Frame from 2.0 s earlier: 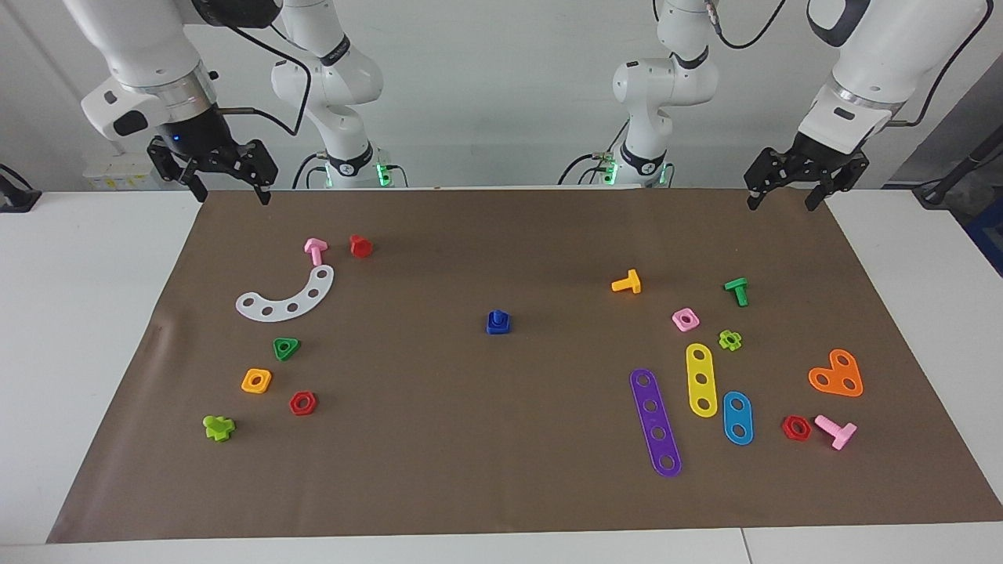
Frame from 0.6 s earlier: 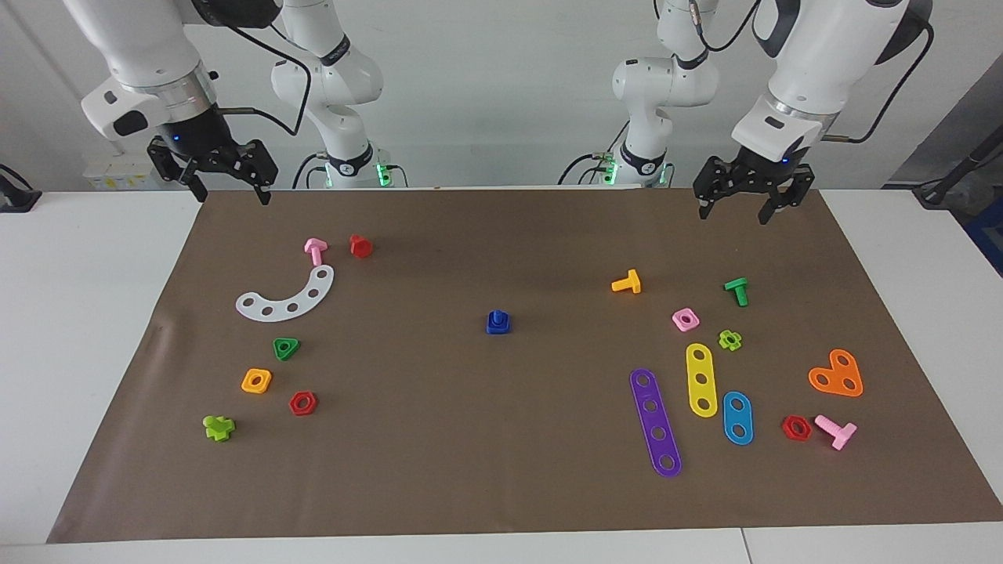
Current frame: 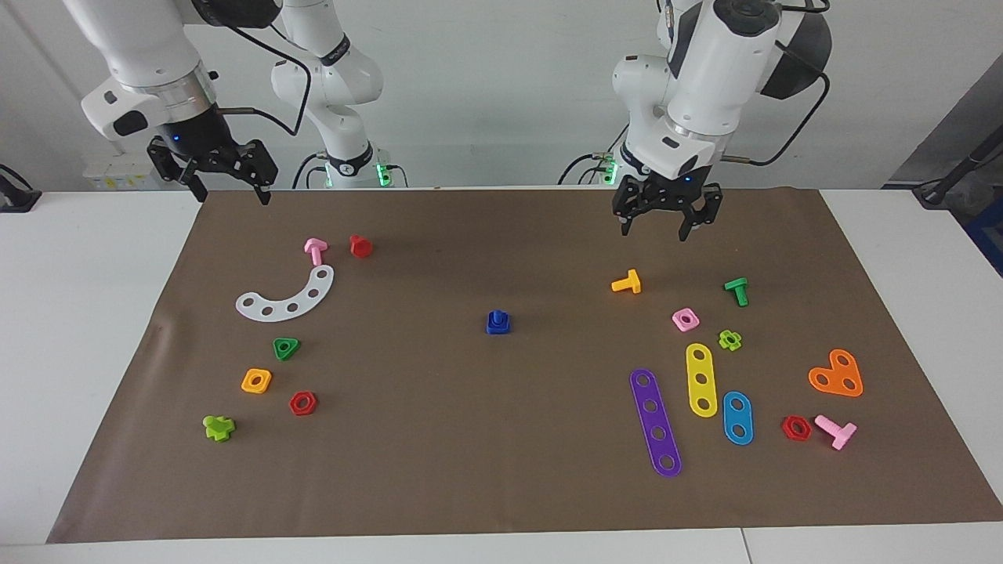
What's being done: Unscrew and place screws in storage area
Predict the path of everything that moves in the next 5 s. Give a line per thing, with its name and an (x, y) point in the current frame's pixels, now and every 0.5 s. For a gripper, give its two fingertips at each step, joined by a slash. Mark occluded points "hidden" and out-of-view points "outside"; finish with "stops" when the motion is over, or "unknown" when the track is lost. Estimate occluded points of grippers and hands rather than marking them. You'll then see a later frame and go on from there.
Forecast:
blue square nut: (498, 320) (498, 320) (498, 320) (498, 320) (498, 320) (498, 320) (498, 320) (498, 320) (501, 319) (506, 315) (519, 308)
robot's left gripper: (614, 236)/(666, 241) (549, 262)/(598, 266) (525, 276)/(572, 281) (501, 293)/(545, 298) (484, 308)/(525, 312) (481, 316)/(519, 318) (484, 319)/(519, 321) (486, 320)/(517, 322) (490, 323)/(511, 324) (492, 320)/(513, 321) (500, 304)/(522, 304)

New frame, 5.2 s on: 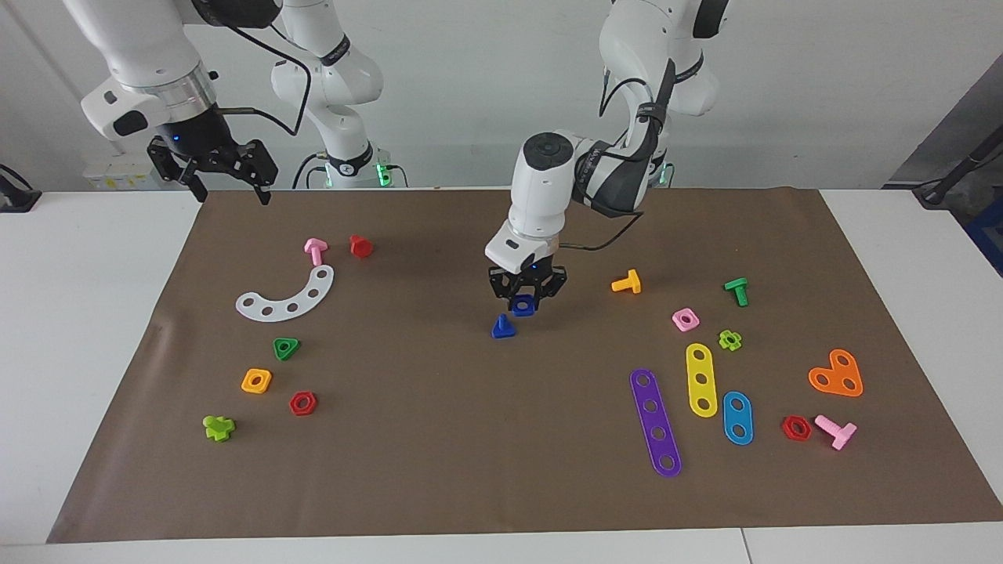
blue square nut: (523, 306) (593, 332) (622, 339) (630, 337) stops
blue triangular-head screw: (503, 327) (503, 327) (503, 327) (503, 327) (503, 327) (503, 327) (503, 327) (503, 327) (500, 331) (464, 331) (385, 334)
robot's left gripper: (513, 308)/(535, 307) (584, 337)/(606, 335) (620, 337)/(640, 336) (619, 332)/(651, 333) (647, 316)/(691, 317) (711, 280)/(761, 282) (771, 229)/(829, 232) (765, 213)/(824, 216) (761, 210)/(819, 213) (758, 203)/(815, 206) (759, 200)/(815, 203)
robot's right gripper: (205, 197)/(264, 200) (213, 204)/(271, 204) (351, 245)/(405, 243) (475, 309)/(520, 308) (488, 324)/(530, 323) (489, 328)/(516, 327) (490, 327)/(516, 327) (492, 326)/(516, 325) (498, 326)/(507, 326) (467, 328)/(476, 328) (370, 329)/(380, 329)

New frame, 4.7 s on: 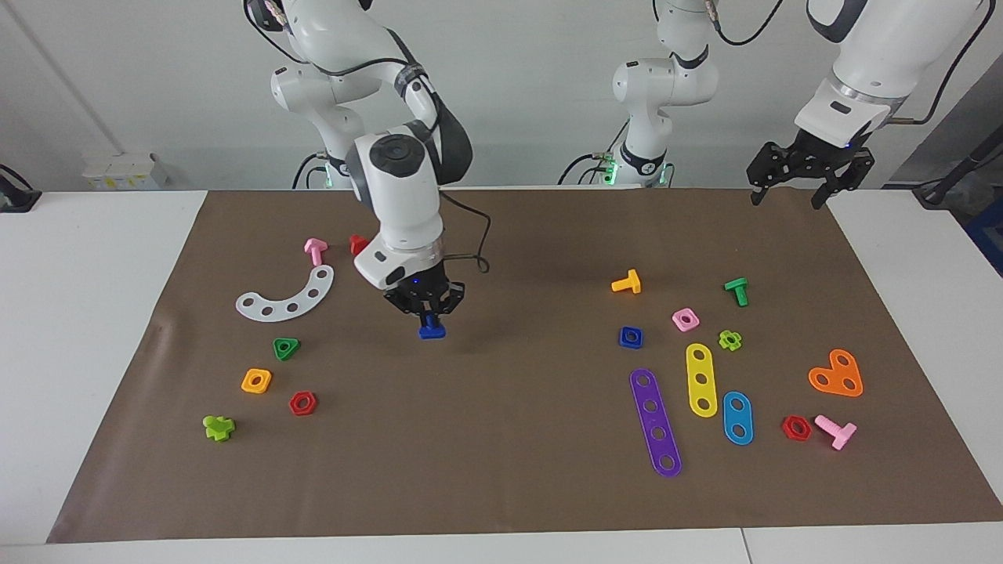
blue triangular-head screw: (433, 329) (370, 337) (339, 341) stops
robot's right gripper: (425, 324)/(435, 324) (326, 333)/(336, 333) (319, 339)/(328, 339) (323, 337)/(332, 337) (308, 337)/(339, 337) (255, 319)/(306, 319) (196, 230)/(252, 234) (191, 193)/(247, 198) (202, 199)/(259, 203) stops

